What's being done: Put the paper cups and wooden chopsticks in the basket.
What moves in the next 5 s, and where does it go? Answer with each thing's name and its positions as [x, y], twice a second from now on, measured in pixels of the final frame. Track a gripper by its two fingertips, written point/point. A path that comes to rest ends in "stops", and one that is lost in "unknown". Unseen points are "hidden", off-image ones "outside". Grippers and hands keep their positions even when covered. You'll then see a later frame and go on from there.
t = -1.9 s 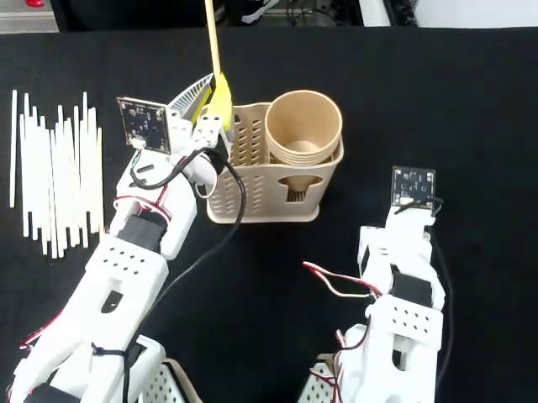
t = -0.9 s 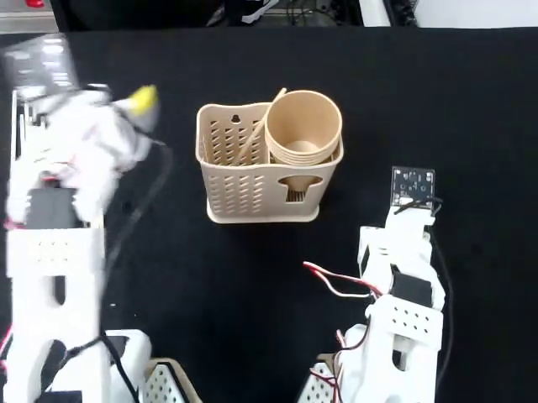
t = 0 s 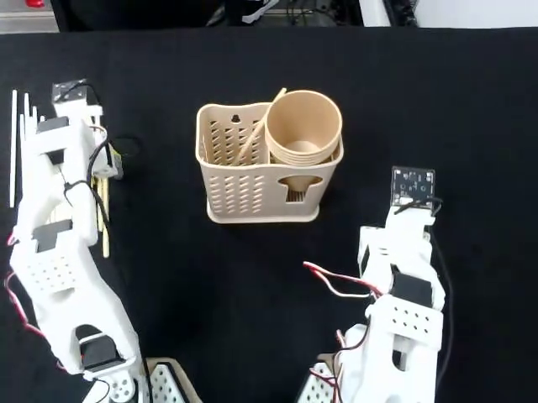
wooden chopstick: [105, 191] hidden hidden [103, 190] [105, 169] [100, 118] [94, 67] [126, 71] [190, 84] [191, 72] [208, 62]
wooden chopstick: [98, 170] hidden hidden [98, 170] [101, 153] [96, 108] [91, 64] [124, 69] [192, 84] [193, 72] [211, 62]
wooden chopstick: hidden hidden hidden [94, 170] [111, 167] [144, 163] [177, 160] [205, 177] hidden hidden hidden
wooden chopstick: hidden hidden hidden [87, 152] hidden hidden hidden [97, 147] stops
left gripper: [91, 160]/[113, 155] [86, 144]/[110, 143] [83, 142]/[108, 140] [89, 151]/[108, 148] [98, 149]/[109, 147] [95, 117]/[108, 115] [92, 86]/[108, 83] [134, 87]/[147, 82] [190, 107]/[200, 107] [188, 79]/[199, 79] [204, 62]/[215, 62]

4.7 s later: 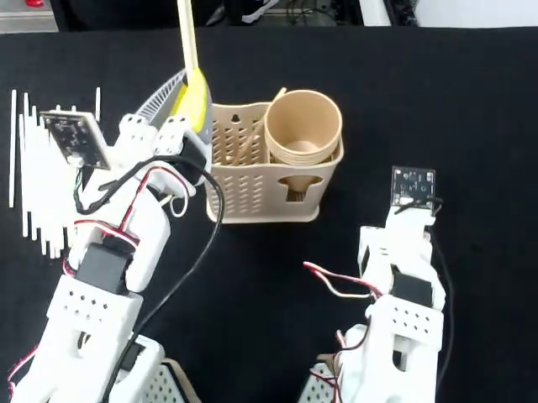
beige perforated basket: [269, 163] [269, 163] [269, 163] [269, 163] [268, 163] [272, 162] [277, 161] [277, 161] [277, 160] [278, 159] [303, 149]
stack of paper cups: [303, 138] [303, 138] [303, 138] [303, 138] [302, 138] [307, 139] [312, 139] [312, 139] [313, 138] [314, 136] [340, 152]
wooden chopstick: [251, 139] [251, 139] [251, 139] [251, 139] [251, 140] [256, 140] [261, 139] hidden hidden hidden [304, 119]
wooden chopstick: [191, 67] [220, 59] [221, 71] [234, 73] [238, 124] [245, 136] [251, 135] hidden hidden hidden [298, 116]
wooden chopstick: [194, 67] [222, 59] [223, 71] [243, 80] [248, 104] [259, 109] [270, 109] [270, 109] [269, 107] [267, 103] [273, 86]
left gripper: [187, 68]/[198, 68] [215, 58]/[225, 58] [217, 79]/[227, 79] [222, 82]/[240, 82] [223, 84]/[244, 82] [233, 87]/[261, 85] [247, 76]/[282, 75] [274, 52]/[310, 54] [288, 54]/[316, 56] [290, 52]/[306, 53] [287, 29]/[299, 29]

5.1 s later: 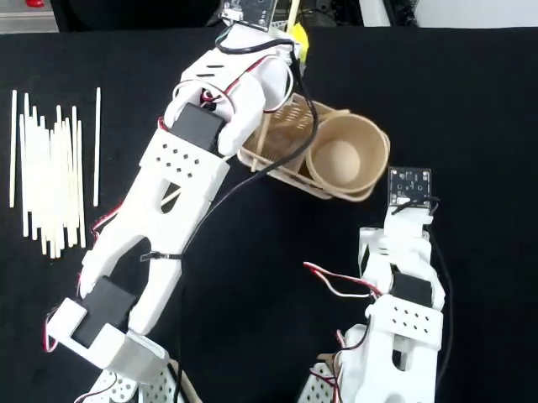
beige perforated basket: [309, 147] [308, 130] [307, 112] [306, 98] [289, 125] [277, 144] stops
stack of paper cups: [346, 156] [346, 134] [345, 112] [345, 95] [327, 146] [315, 187] [319, 192] [321, 191] [321, 191] [319, 191] [316, 191]
wooden chopstick: [304, 119] [303, 104] [302, 89] [301, 78] [266, 137] [254, 194] [265, 206] stops
wooden chopstick: [298, 116] [297, 103] [295, 91] [294, 81] [262, 136] [251, 191] [259, 203] stops
wooden chopstick: [275, 82] [275, 73] [275, 64] [276, 57] [272, 67] [268, 74] [266, 76] [262, 81] [252, 97] [218, 123] [171, 148]
left gripper: [287, 23]/[298, 23] [284, 16]/[295, 17] [281, 10]/[292, 11] [279, 5]/[290, 6] [278, 9]/[289, 9] [276, 12]/[287, 13] [275, 19]/[286, 20] [272, 25]/[282, 27] [263, 34]/[274, 35] [222, 58]/[235, 58] [162, 88]/[177, 87]
right gripper: [393, 235]/[403, 237] [393, 227]/[408, 229] [393, 219]/[412, 221] [391, 205]/[418, 207] [381, 167]/[416, 167] [376, 160]/[410, 152] [362, 204]/[396, 182] [344, 238]/[377, 206] [337, 241]/[369, 205] [333, 236]/[364, 198] [329, 229]/[357, 190]

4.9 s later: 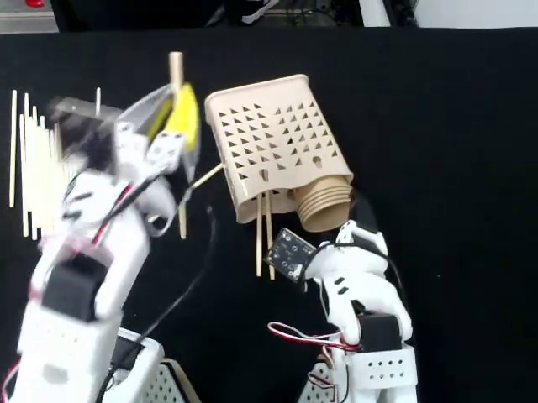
beige perforated basket: [276, 144] [276, 144] [276, 144] [276, 144] [276, 145] [277, 146] [279, 147] [285, 148] [291, 149] [299, 149] [304, 149]
stack of paper cups: [316, 191] [318, 191] [319, 190] [318, 190] [317, 191] [317, 194] [317, 194] [323, 179] [329, 164] [338, 155] [344, 155]
wooden chopstick: [268, 206] [268, 206] [268, 206] [268, 206] [274, 207] [284, 210] [290, 214] [281, 220] [271, 226] [266, 229] [266, 229]
wooden chopstick: [259, 203] [259, 203] [259, 203] [259, 203] [264, 203] [271, 203] [275, 200] [266, 187] [256, 173] [254, 165] [259, 165]
wooden chopstick: [179, 146] [138, 154] [106, 160] [105, 160] [104, 160] [104, 160] [108, 157] [127, 143] [145, 129] [195, 104] [256, 79]
left gripper: [173, 83]/[188, 83] [117, 108]/[134, 103] [72, 128]/[90, 119] [71, 128]/[88, 119] [71, 128]/[87, 119] [71, 128]/[87, 119] [74, 125]/[92, 116] [93, 106]/[113, 97] [112, 87]/[134, 79] [172, 52]/[191, 48] [249, 14]/[262, 15]
right gripper: [328, 231]/[356, 191] [332, 220]/[360, 183] [334, 209]/[361, 174] [330, 199]/[355, 160] [328, 188]/[351, 154] [328, 178]/[349, 154] [329, 167]/[347, 153] [335, 156]/[350, 144] [342, 145]/[353, 135] [350, 139]/[359, 130] [355, 139]/[365, 130]

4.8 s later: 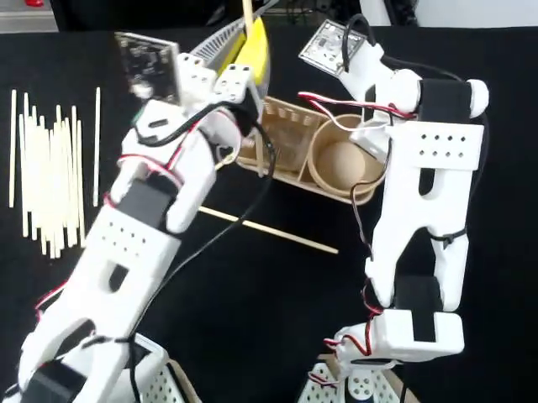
beige perforated basket: [306, 149] [302, 150] [299, 150] [295, 151] [295, 146] [306, 141] [317, 137] [327, 134] stops
stack of paper cups: [346, 155] [341, 155] [337, 155] [333, 155] [331, 150] [324, 130] [335, 126] [352, 125] stops
wooden chopstick: [261, 165] [256, 166] [253, 167] [251, 167] [250, 165] [262, 119] [279, 100] [297, 90] stops
wooden chopstick: [254, 80] [259, 78] [260, 78] [265, 121] [248, 175] [240, 163] [247, 148] [256, 137] [258, 134] stops
left gripper: [245, 16]/[259, 17] [255, 12]/[267, 13] [258, 20]/[272, 21] [257, 54]/[284, 58] [226, 81]/[259, 89] [144, 125]/[183, 129] [135, 141]/[172, 143] [147, 148]/[181, 151] [199, 170]/[228, 177] [218, 177]/[250, 190] [222, 174]/[250, 189]
right gripper: [357, 139]/[367, 130] [353, 139]/[362, 131] [350, 139]/[359, 131] [347, 139]/[356, 130] [343, 133]/[353, 125] [343, 117]/[356, 107] [360, 107]/[379, 96] [381, 98]/[406, 87] [433, 103]/[464, 98] [469, 135]/[500, 136] [482, 155]/[512, 158]

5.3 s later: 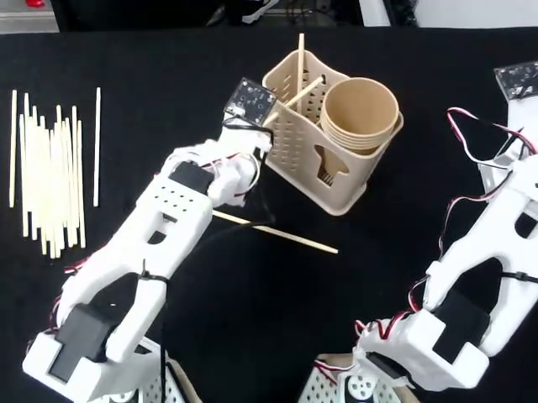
wooden chopstick: [259, 129] [259, 129] [259, 129] [258, 131] [257, 132] [255, 135] [250, 141] [249, 145] [247, 146] [241, 148] [241, 148]
left gripper: [223, 170]/[249, 186] [221, 170]/[247, 189] [219, 170]/[245, 192] [216, 168]/[238, 185] [215, 167]/[229, 179] [211, 170]/[221, 177] [204, 175]/[215, 184] [201, 175]/[216, 188] [200, 176]/[216, 190] [200, 178]/[214, 190] [190, 171]/[210, 188]
right gripper: [488, 164]/[516, 168] [487, 175]/[514, 180] [486, 186]/[513, 191] [480, 201]/[500, 206] [476, 210]/[493, 215] [475, 211]/[492, 216] [474, 214]/[488, 219] [472, 217]/[485, 222] stops

